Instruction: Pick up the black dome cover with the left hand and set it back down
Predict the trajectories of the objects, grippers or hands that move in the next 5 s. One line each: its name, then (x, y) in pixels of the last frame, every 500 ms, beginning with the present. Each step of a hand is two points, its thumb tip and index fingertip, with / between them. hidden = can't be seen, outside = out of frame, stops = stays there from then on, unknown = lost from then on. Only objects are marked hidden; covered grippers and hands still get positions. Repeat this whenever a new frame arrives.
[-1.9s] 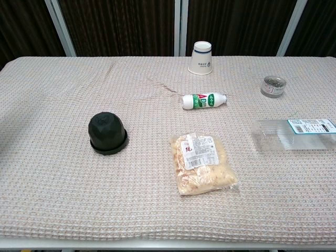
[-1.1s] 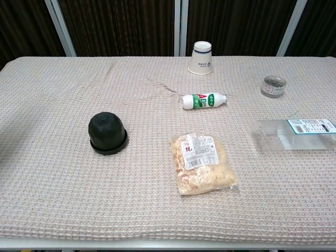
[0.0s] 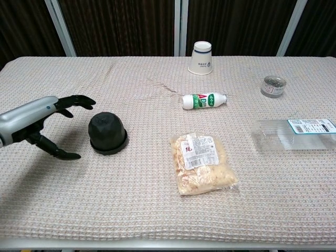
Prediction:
black dome cover: (107, 132) (107, 132) (107, 132) (107, 132) (107, 131) (108, 130) (112, 114) (121, 35) (111, 44) (116, 19) (108, 26)
black round base tray: (109, 140) (109, 140) (109, 140) (109, 140) (109, 140) (109, 138) (115, 124) (123, 43) (112, 53) (118, 27) (109, 36)
left robot hand: (80, 157)/(95, 103) (96, 157)/(110, 107) (103, 160)/(117, 111) (109, 158)/(121, 110) (111, 157)/(123, 109) (112, 153)/(123, 107) (117, 140)/(127, 100) (124, 63)/(136, 21) (114, 71)/(125, 30) (122, 47)/(131, 7) (113, 54)/(121, 15)

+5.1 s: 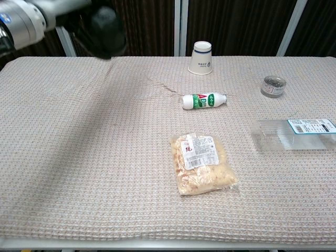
black dome cover: (105, 30) (114, 81) (155, 86) (130, 65) (105, 53) (109, 68) (116, 76) (118, 63) (106, 65) (117, 81) (88, 88)
black round base tray: (107, 40) (114, 91) (159, 99) (131, 75) (107, 62) (110, 76) (118, 85) (120, 71) (108, 73) (120, 91) (90, 96)
left robot hand: (110, 58)/(118, 18) (112, 106)/(127, 65) (153, 121)/(172, 63) (130, 93)/(142, 44) (107, 78)/(116, 37) (109, 92)/(120, 52) (117, 101)/(127, 59) (121, 88)/(130, 45) (109, 91)/(118, 47) (120, 109)/(128, 61) (92, 111)/(98, 74)

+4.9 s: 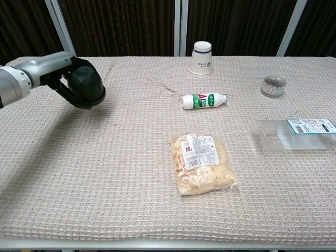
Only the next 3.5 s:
black dome cover: (86, 85) (98, 103) (105, 115) (106, 118) (104, 106) (94, 91) (93, 98) (93, 99)
black round base tray: (88, 92) (100, 111) (107, 124) (107, 127) stops
left robot hand: (90, 107)/(95, 70) (102, 124)/(111, 86) (107, 133)/(120, 93) (105, 129)/(118, 89) (104, 116)/(115, 78) (95, 99)/(102, 61) (82, 99)/(91, 55) (53, 90)/(62, 40)

